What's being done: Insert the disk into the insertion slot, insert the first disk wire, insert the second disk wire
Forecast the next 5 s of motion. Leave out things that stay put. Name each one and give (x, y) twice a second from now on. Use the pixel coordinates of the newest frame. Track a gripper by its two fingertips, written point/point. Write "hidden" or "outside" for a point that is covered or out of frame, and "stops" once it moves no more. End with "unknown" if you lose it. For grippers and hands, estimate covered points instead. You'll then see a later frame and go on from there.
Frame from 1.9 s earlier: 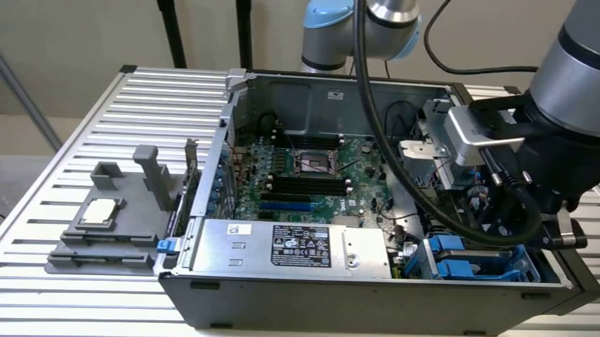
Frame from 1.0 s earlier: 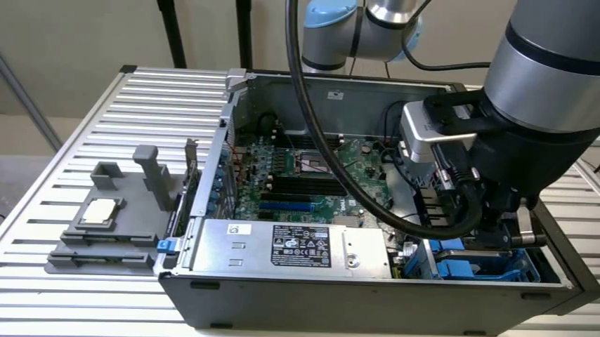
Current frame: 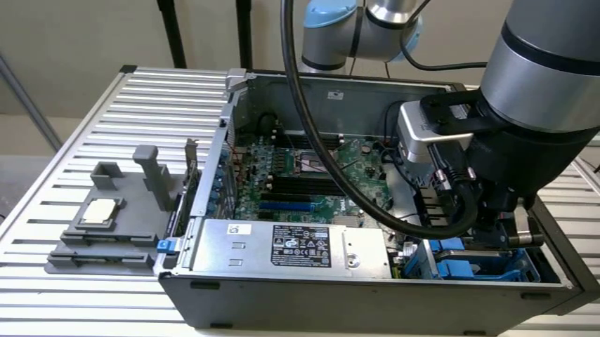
gripper: (460, 221)/(465, 234) (459, 221)/(464, 234) (459, 221)/(464, 233) (457, 210)/(462, 222) (461, 195)/(466, 206) (471, 188)/(476, 200) (482, 186)/(488, 197) (490, 181)/(496, 193) (496, 176)/(503, 187) (500, 171)/(510, 187) (501, 170)/(514, 190)

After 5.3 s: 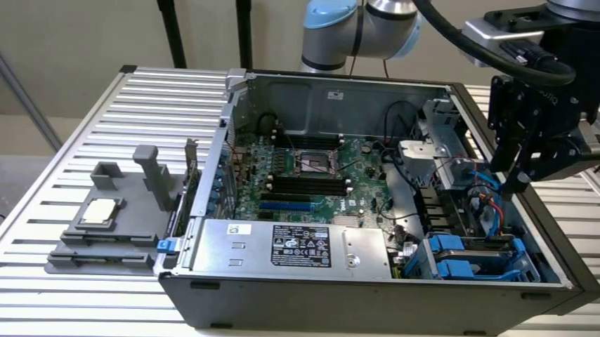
gripper: (500, 171)/(514, 190) (496, 169)/(510, 188) (496, 174)/(511, 192) (495, 178)/(510, 195) (493, 181)/(508, 198) stops

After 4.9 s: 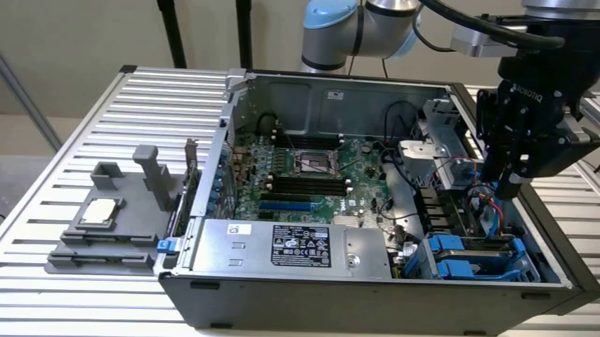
gripper: (490, 181)/(505, 196) (492, 181)/(507, 195) (495, 184)/(505, 194) (495, 184)/(506, 194) (498, 188)/(502, 191) (498, 188)/(502, 191) (494, 189)/(497, 193) (488, 187)/(491, 191) (489, 191)/(492, 195) (489, 196)/(492, 200) (488, 202)/(491, 206)

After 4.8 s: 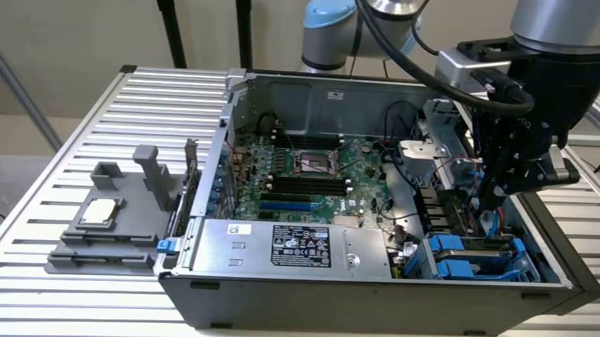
gripper: (488, 199)/(491, 203) (489, 208)/(492, 212) (491, 217)/(494, 222) (489, 223)/(492, 228) (488, 230)/(491, 235) (486, 234)/(488, 239) (485, 233)/(487, 238) (485, 233)/(487, 238) (483, 234)/(485, 239) stops

